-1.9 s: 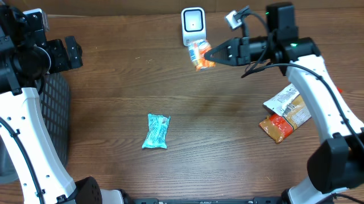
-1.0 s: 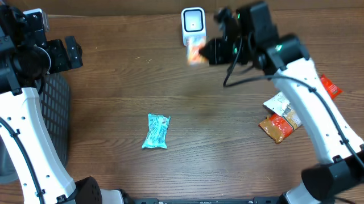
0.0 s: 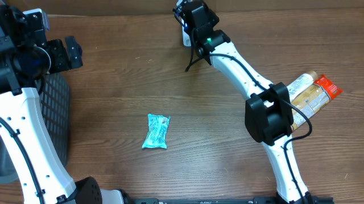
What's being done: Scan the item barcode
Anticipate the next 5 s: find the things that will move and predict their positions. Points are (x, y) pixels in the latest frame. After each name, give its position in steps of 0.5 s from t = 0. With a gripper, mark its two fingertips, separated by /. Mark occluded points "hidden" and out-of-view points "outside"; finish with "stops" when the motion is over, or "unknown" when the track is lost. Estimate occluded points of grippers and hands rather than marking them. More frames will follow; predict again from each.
small orange packet: hidden hidden hidden hidden (262, 85) (264, 88) (267, 90) stops
robot's right gripper: (202, 13)/(202, 13) (202, 15)/(202, 15) (206, 24)/(206, 24) (243, 53)/(243, 53) (269, 88)/(270, 88) (279, 83)/(295, 90) (215, 83)/(231, 85) (164, 124)/(180, 120) (160, 131)/(170, 130) (158, 137)/(173, 137) (156, 135)/(170, 136)

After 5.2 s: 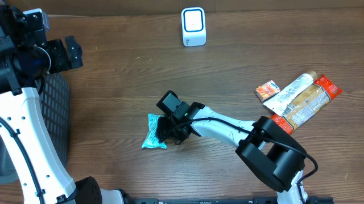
teal wipes packet: (156, 131) (180, 127) (186, 123) (192, 119) (192, 118) (183, 116) (188, 107) (202, 95) hidden hidden hidden
robot's right gripper: (157, 136)/(167, 137) (183, 130)/(185, 130) (201, 111)/(214, 100) (206, 93)/(226, 91) (196, 113)/(211, 113) (193, 116)/(194, 116) (194, 107)/(194, 107) (219, 94)/(219, 94) (223, 86)/(223, 86) outside outside

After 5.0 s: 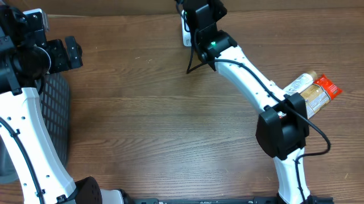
teal wipes packet: hidden (198, 6) (196, 12) (197, 13) (198, 14) hidden (282, 59) (288, 73) (270, 69) stops
robot's right gripper: outside (199, 10)/(199, 10) (200, 11)/(200, 11) (201, 11)/(201, 11) (205, 13)/(205, 13) (232, 24)/(232, 24) (295, 63)/(295, 63) (297, 80)/(300, 83) (288, 83)/(301, 90) (276, 79)/(296, 86) (274, 91)/(301, 96)

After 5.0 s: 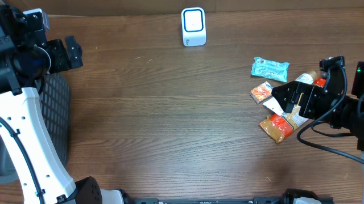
robot's left gripper: (43, 57)/(78, 49) (43, 57)/(78, 49) (43, 57)/(78, 49) (43, 57)/(78, 49) (43, 57)/(78, 49) (43, 57)/(78, 49) (43, 57)/(78, 49) (43, 57)/(78, 49) (43, 57)/(78, 49) (43, 57)/(78, 49) (57, 51)/(95, 47)
robot's right gripper: (274, 91)/(301, 96) (272, 89)/(299, 95) (267, 97)/(298, 95) (282, 88)/(319, 84) (284, 97)/(320, 94) (278, 109)/(311, 107) (270, 114)/(301, 113) stops

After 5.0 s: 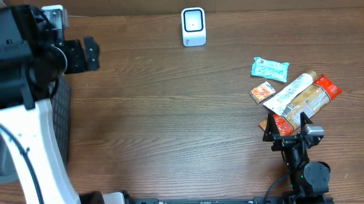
robot's left gripper: (58, 51)/(96, 47) (50, 64)/(93, 62) (59, 68)/(102, 67) (89, 99)/(125, 101) (97, 111)/(131, 113) (107, 119)/(137, 120) stops

